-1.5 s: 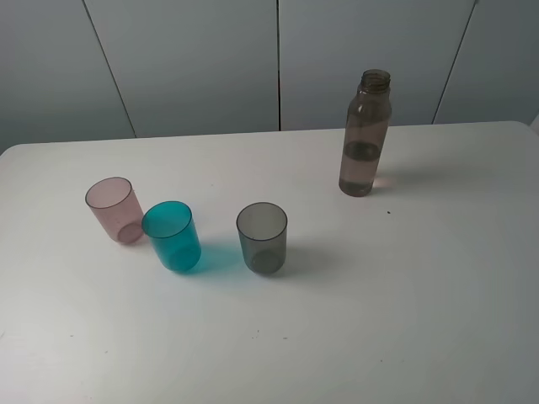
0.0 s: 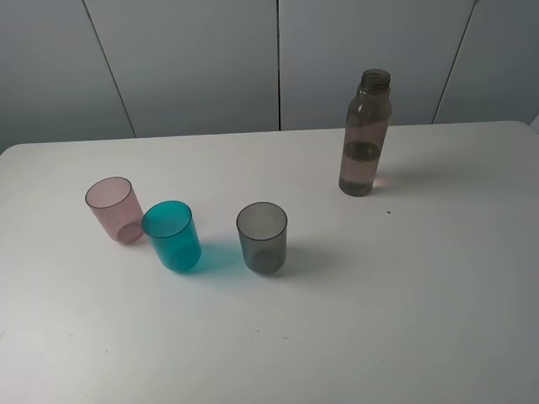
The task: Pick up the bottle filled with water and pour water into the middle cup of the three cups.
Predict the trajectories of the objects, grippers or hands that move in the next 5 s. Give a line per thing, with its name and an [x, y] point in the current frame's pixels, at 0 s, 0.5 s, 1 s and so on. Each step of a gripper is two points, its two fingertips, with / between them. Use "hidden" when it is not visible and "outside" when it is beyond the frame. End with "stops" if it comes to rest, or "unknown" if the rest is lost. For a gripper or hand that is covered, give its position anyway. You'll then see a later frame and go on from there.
black robot gripper: outside outside outside outside outside [339, 177]/[342, 157] [336, 170]/[340, 150] [333, 165]/[337, 146] [330, 159]/[334, 141] [329, 157]/[333, 139] [328, 162]/[334, 143]

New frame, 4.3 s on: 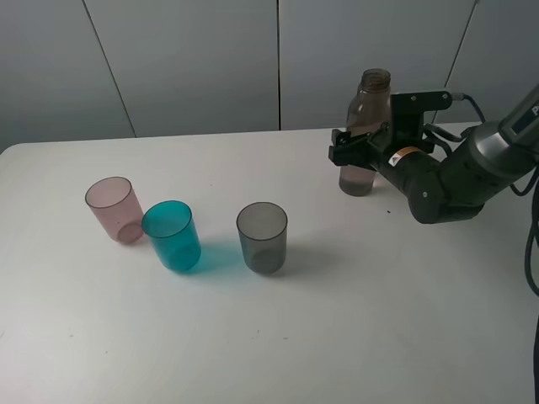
brown translucent bottle: [365, 135] [365, 135] [365, 134] [345, 111] [279, 89] [229, 105] [206, 123] [193, 134] [193, 136] [195, 135] [199, 132]
black robot gripper: [330, 154]/[334, 136] [328, 163]/[332, 144] [328, 159]/[338, 139] [309, 143]/[316, 121] [250, 132]/[252, 106] [218, 160]/[210, 126] [215, 186]/[195, 146] [208, 198]/[189, 161] [218, 196]/[196, 163] [229, 191]/[203, 162] [236, 185]/[209, 158]

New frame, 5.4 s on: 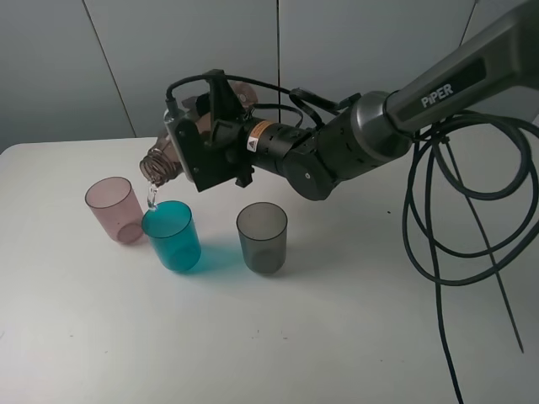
brown translucent bottle: [200, 132] [202, 132] [209, 128] [209, 125] [209, 122] [207, 122] [205, 122] [202, 121] [199, 119] [207, 99] [252, 59]
black robot gripper: [239, 183]/[212, 157] [241, 182]/[213, 156] [248, 177]/[221, 152] [249, 173]/[221, 150] [250, 170]/[221, 147] [248, 164]/[215, 142] [245, 158]/[209, 137] [243, 153]/[204, 132] [236, 157]/[202, 132] [225, 159]/[208, 128] [232, 113]/[228, 86]

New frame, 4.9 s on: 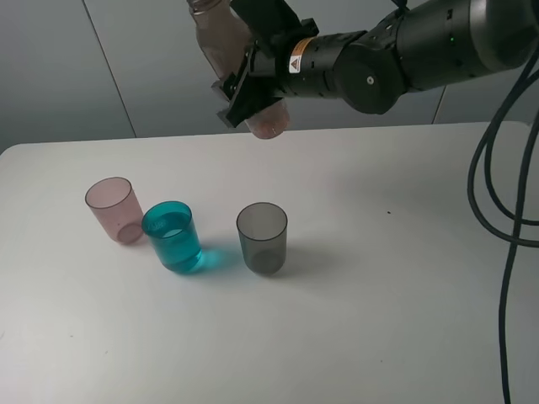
brown translucent bottle: [238, 59] [295, 59] [298, 79] [283, 120] [283, 131] stops
black robot gripper: [221, 117]/[216, 88] [268, 103]/[266, 81] [275, 124]/[268, 97] [264, 156]/[259, 134] [265, 164]/[258, 144] [271, 167]/[258, 148] [285, 174]/[267, 155] outside outside outside outside

